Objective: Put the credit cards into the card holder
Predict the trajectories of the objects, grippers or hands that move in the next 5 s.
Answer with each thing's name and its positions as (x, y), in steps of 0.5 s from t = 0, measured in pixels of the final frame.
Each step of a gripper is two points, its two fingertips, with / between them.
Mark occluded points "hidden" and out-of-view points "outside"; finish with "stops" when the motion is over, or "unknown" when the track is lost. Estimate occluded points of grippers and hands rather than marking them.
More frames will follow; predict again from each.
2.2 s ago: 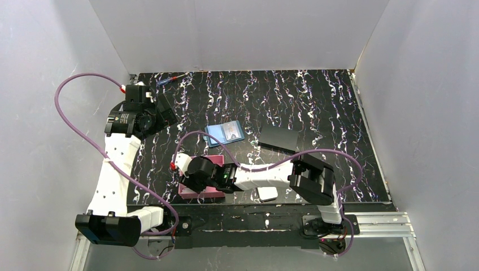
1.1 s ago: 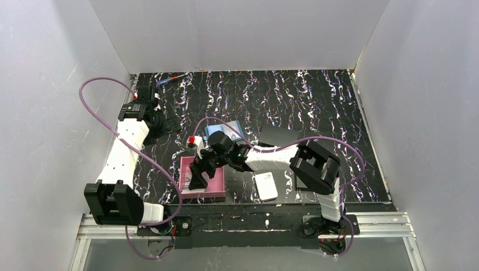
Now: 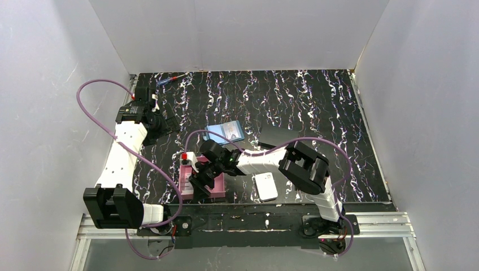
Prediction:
robot's left gripper: (156, 140)/(177, 132) (157, 145)/(178, 136) (160, 148)/(180, 139) (165, 156)/(184, 147) (167, 158)/(185, 149) stops
robot's right gripper: (193, 203)/(194, 192) (193, 198)/(193, 192) (192, 196)/(193, 189) (192, 194)/(194, 188) (191, 193)/(193, 187) (191, 195)/(194, 186) (191, 192)/(192, 186) (191, 193)/(193, 187) (192, 197)/(193, 189) (192, 195)/(193, 191) (192, 192)/(193, 187)

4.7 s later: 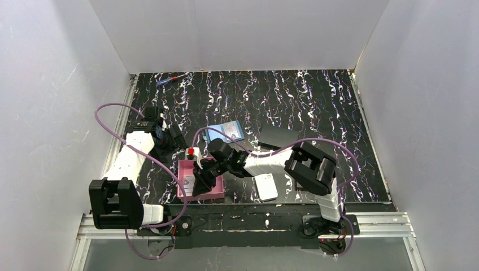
pink open box: (201, 178) (201, 177) (202, 175) (204, 171) (204, 171) (203, 170) (202, 170) stops
silver credit card: (194, 183) (194, 182) (194, 178) (196, 174) stops
robot's right gripper: (192, 195)/(193, 191) (191, 192)/(192, 188) (191, 188)/(193, 183) (193, 176)/(193, 176) (195, 174)/(200, 164) (204, 176)/(206, 160) (207, 177)/(207, 161) (204, 168)/(206, 159) (201, 167)/(203, 157) (200, 170)/(202, 158) (201, 165)/(203, 158)

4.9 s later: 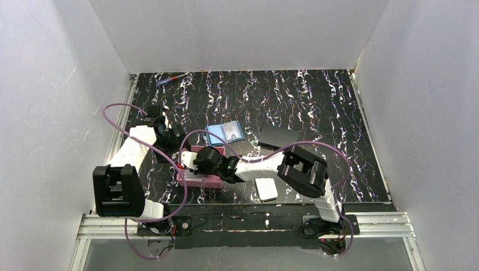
robot's left gripper: (173, 160)/(191, 152) (173, 161)/(191, 152) (173, 160)/(191, 152) (173, 160)/(191, 152) (175, 160)/(190, 152) (181, 160)/(189, 155) (183, 160)/(186, 158) stops
robot's right gripper: (201, 165)/(203, 158) (203, 170)/(205, 156) (206, 168)/(206, 157) (203, 161)/(204, 155) (203, 168)/(204, 156) (203, 164)/(203, 155) (204, 164)/(205, 146) (208, 165)/(205, 146) (208, 163)/(205, 151) stops

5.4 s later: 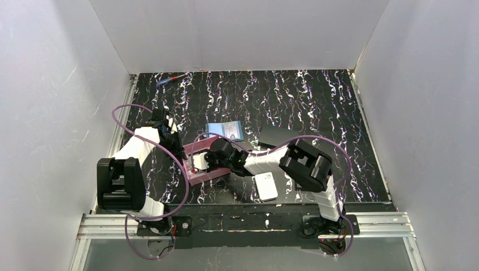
silver credit card: (199, 166) (200, 166) (200, 166) (200, 166) (200, 167) (199, 168) (211, 153) (223, 138) (231, 130) stops
robot's left gripper: (186, 159)/(187, 159) (187, 159)/(187, 159) (187, 159)/(187, 159) (187, 159)/(188, 159) (186, 162)/(186, 162) (182, 162)/(188, 160) (173, 140)/(189, 135) (199, 122)/(211, 115) (201, 128)/(214, 126) (204, 131)/(209, 131) (206, 131)/(209, 131)
robot's right gripper: (207, 158)/(207, 151) (206, 152)/(206, 142) (204, 153)/(204, 142) (203, 153)/(203, 146) (201, 153)/(201, 153) (202, 150)/(202, 150) (220, 132)/(220, 132) (231, 126)/(231, 126) (231, 133)/(231, 133) (232, 135)/(232, 135) (227, 132)/(227, 132)

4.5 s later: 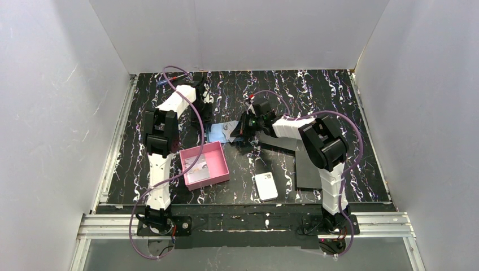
robot's right gripper: (232, 135)/(232, 135) (229, 134)/(229, 134) (225, 132)/(225, 132) (223, 131)/(229, 132) (223, 130)/(229, 131) (228, 129)/(229, 129) (228, 129)/(228, 129) (226, 130)/(226, 130) stops

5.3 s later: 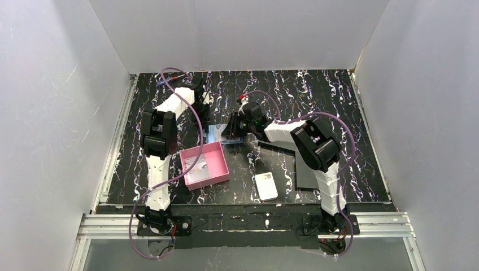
blue card holder: (225, 134) (233, 130) (238, 129) stops
silver credit card: (225, 133) (232, 129) (234, 129) stops
robot's left gripper: (207, 132)/(208, 132) (216, 134)/(217, 133) (222, 133)/(222, 133) (222, 133)/(223, 132) (222, 132)/(222, 132) (221, 132)/(222, 132) (219, 131)/(220, 131) (219, 127)/(222, 127) (223, 128)/(226, 126) (226, 131)/(231, 128) (230, 129)/(233, 126)
robot's right gripper: (223, 134)/(226, 134) (230, 129)/(234, 129) (234, 127)/(240, 127) (233, 128)/(238, 128) (231, 129)/(238, 128) (233, 132)/(242, 129) (235, 127)/(241, 126) (237, 128)/(240, 128) stops

